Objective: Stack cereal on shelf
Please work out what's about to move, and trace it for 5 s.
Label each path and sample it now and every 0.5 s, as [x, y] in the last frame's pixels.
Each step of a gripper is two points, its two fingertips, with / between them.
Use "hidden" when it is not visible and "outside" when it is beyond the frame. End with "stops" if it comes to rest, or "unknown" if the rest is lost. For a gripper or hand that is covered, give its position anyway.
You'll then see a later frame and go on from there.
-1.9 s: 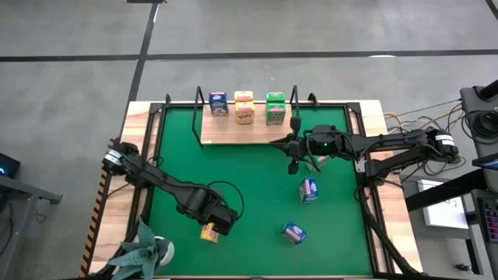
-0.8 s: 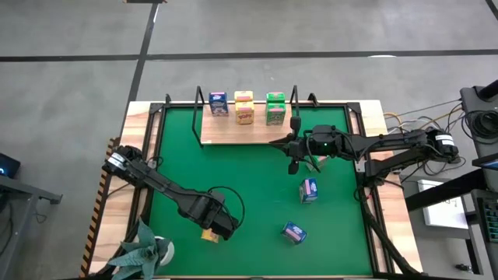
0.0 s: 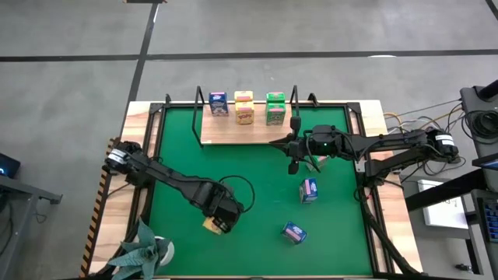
yellow cereal box: [213, 224] [214, 213] [234, 166] [244, 138] [245, 130] [244, 128] [245, 127] stops
robot's left gripper: [212, 211]/[219, 218] [215, 199]/[220, 208] [232, 157]/[233, 168] [239, 124]/[239, 134] [243, 121]/[243, 130] [243, 121]/[243, 129] [242, 117]/[242, 126] [242, 114]/[242, 125] [245, 110]/[246, 122] [255, 114]/[255, 118] [250, 116]/[250, 117]
robot's right gripper: [269, 143]/[269, 143] [270, 143]/[270, 143] [279, 142]/[279, 142] [281, 143]/[281, 142] [281, 143]/[281, 142] [281, 140]/[281, 140] [282, 135]/[282, 135] stops

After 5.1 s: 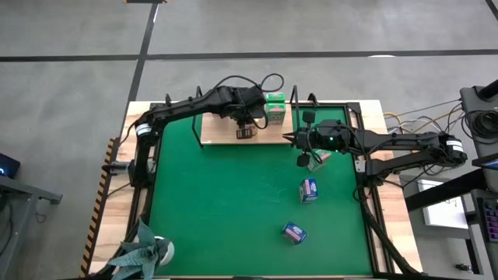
robot's left gripper: [249, 117]/[249, 117] [245, 118]/[245, 118] [251, 116]/[251, 116] [261, 117]/[261, 117] [260, 120]/[260, 120] [259, 118]/[259, 118] [256, 117]/[256, 117] [246, 115]/[246, 115] [230, 121]/[230, 121] stops

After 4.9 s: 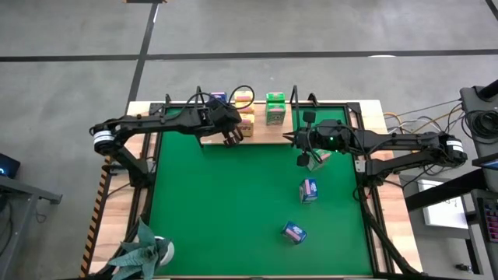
robot's left gripper: [233, 121]/[233, 121] [234, 122]/[234, 122] [234, 122]/[234, 122] [234, 123]/[234, 123] [232, 125]/[232, 125] [235, 138]/[235, 139] [235, 152]/[235, 152] stops
robot's right gripper: [283, 135]/[283, 135] [283, 135]/[283, 135] [283, 135]/[283, 135] [283, 135]/[283, 135] [283, 135]/[283, 135] [280, 146]/[280, 146] [293, 170]/[293, 170] [318, 182]/[319, 182] [309, 191]/[319, 184] stops

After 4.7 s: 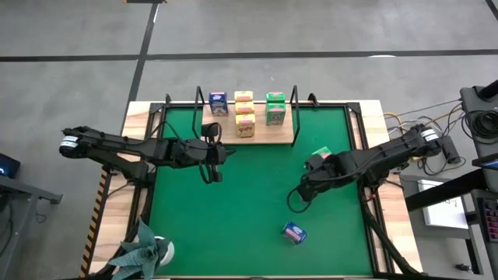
blue cereal box: [308, 191] [308, 191] [308, 191] [308, 191] [308, 191] [308, 191] [308, 191] [308, 191] hidden [263, 163] [233, 145]
robot's left gripper: [236, 149]/[236, 149] [235, 149]/[235, 149] [235, 149]/[235, 150] [235, 149]/[235, 150] [235, 149]/[235, 149] [232, 147]/[232, 147] [231, 147]/[231, 147] [231, 147]/[231, 147] [226, 146]/[226, 146] [210, 141]/[210, 141] [197, 135]/[197, 135]
robot's right gripper: [307, 189]/[320, 180] [306, 190]/[319, 182] [304, 191]/[317, 182] [304, 192]/[315, 184] [305, 191]/[313, 185] [304, 190]/[313, 183] [304, 190]/[312, 183] [304, 190]/[310, 184] [299, 183]/[304, 178] [270, 164]/[274, 157] [242, 146]/[244, 138]

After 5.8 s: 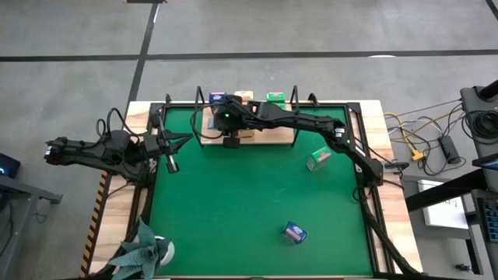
robot's left gripper: [193, 134]/[194, 135] [194, 135]/[194, 135] [194, 135]/[194, 135] [195, 135]/[195, 135] [200, 136]/[200, 136] [208, 139]/[208, 139] [217, 131]/[217, 131] [219, 120]/[219, 120] [219, 112]/[220, 120] stops
robot's right gripper: [222, 126]/[222, 118] [223, 130]/[223, 121] [220, 128]/[221, 117] [229, 128]/[230, 117] [240, 151]/[240, 145] [252, 157]/[253, 153] [269, 155]/[269, 151] [280, 153]/[281, 150] [288, 151]/[288, 148] stops

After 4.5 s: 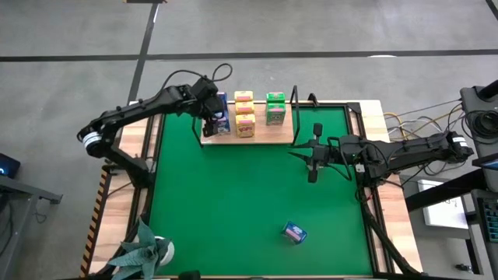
robot's left gripper: [218, 111]/[220, 123] [218, 110]/[220, 122] [218, 113]/[219, 122] [218, 114]/[219, 121] [216, 107]/[216, 115] [217, 109]/[217, 116] [217, 108]/[217, 117] [215, 106]/[215, 117] [214, 110]/[214, 112] stops

